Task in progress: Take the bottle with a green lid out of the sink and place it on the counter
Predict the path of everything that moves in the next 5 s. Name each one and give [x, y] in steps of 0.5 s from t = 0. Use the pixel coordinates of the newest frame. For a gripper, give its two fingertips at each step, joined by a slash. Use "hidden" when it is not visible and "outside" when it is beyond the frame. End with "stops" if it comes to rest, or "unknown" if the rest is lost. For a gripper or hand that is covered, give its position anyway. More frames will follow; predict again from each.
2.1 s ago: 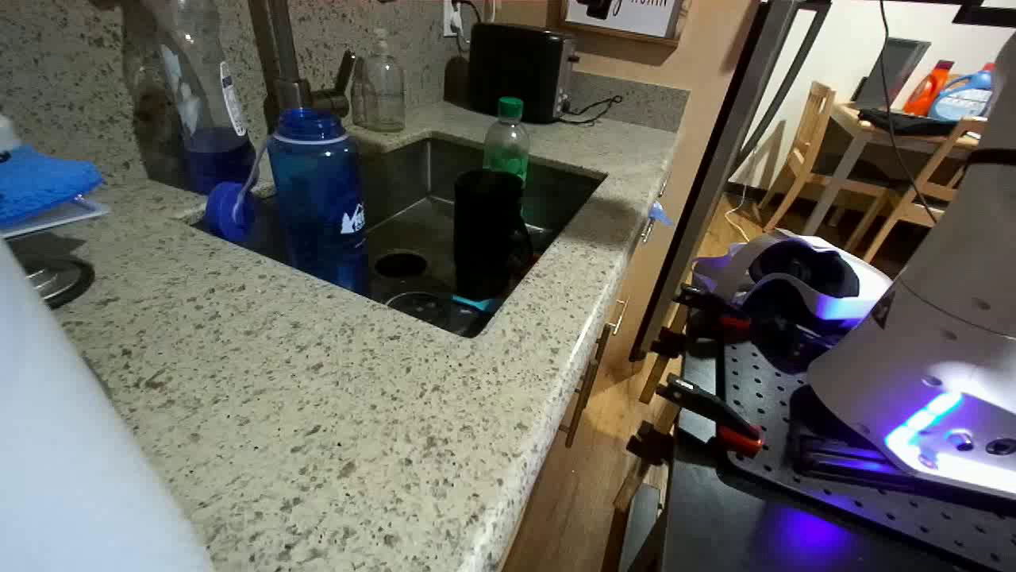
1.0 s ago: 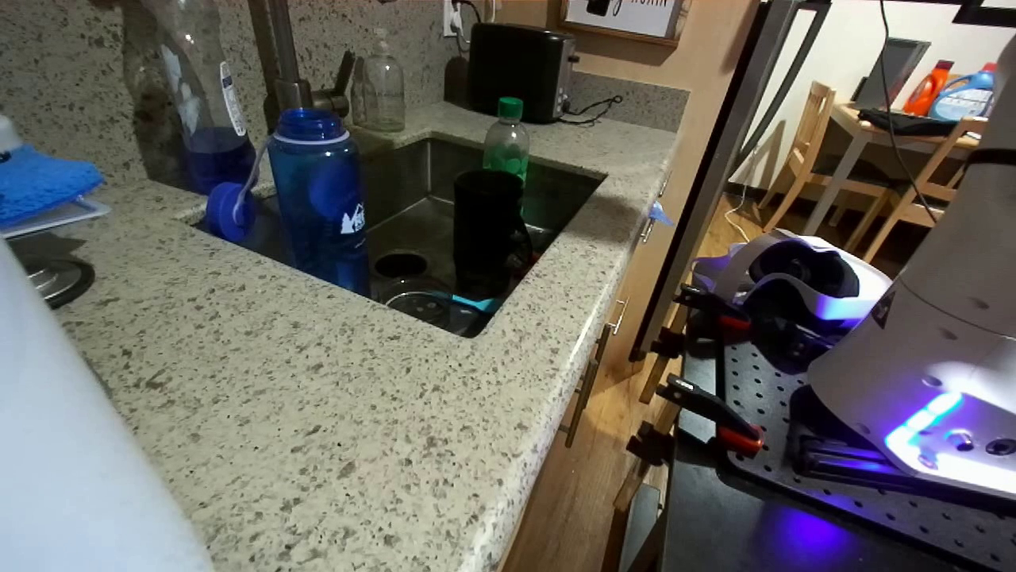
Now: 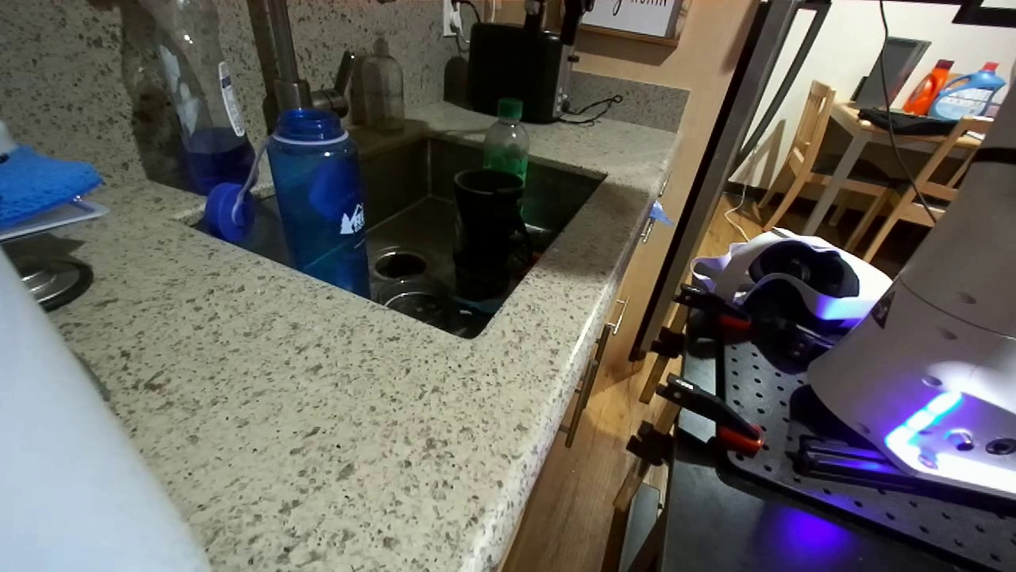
gripper: [563, 43]/[532, 36] [559, 42]/[527, 35] [557, 54]/[524, 47] [557, 73]/[524, 69] [561, 86]/[523, 84] [545, 84]/[505, 84] [542, 96]/[503, 103] [541, 107]/[503, 115] [538, 101]/[499, 108] [521, 108]/[481, 113] [516, 110]/[482, 112]

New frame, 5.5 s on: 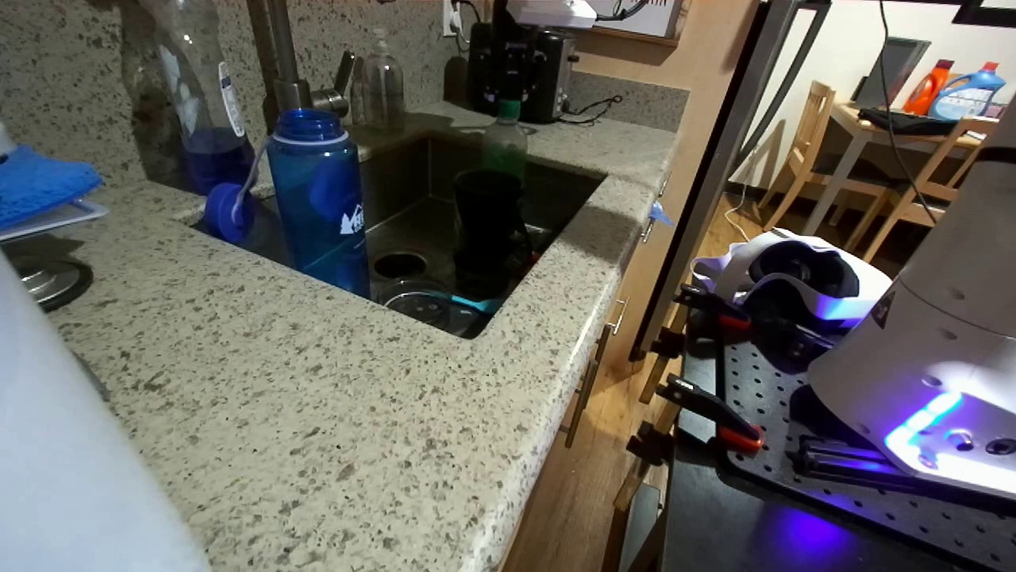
plastic bottle with green lid: [503, 175] [508, 137] [512, 99] [522, 67] [550, 64] [568, 71] [582, 77] [599, 79] stops
gripper: [513, 113]/[493, 114] [512, 101]/[492, 101] [521, 42]/[501, 39] outside outside [594, 4]/outside [605, 14]/[584, 9] [626, 19]/[605, 14] [637, 23]/[616, 17] [624, 20]/[603, 12] [628, 15]/[608, 8]

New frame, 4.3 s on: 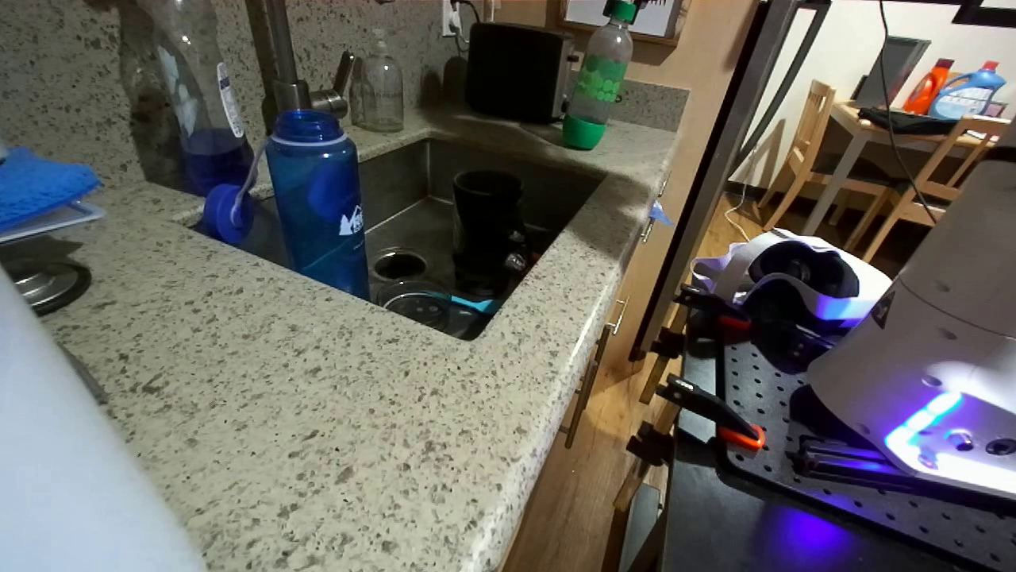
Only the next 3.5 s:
gripper: [628, 23]/[608, 16] [625, 14]/[605, 6] [631, 24]/[611, 18] [629, 25]/[610, 20] [629, 25]/[609, 19] [636, 21]/[603, 12] [640, 15]/[600, 4] outside

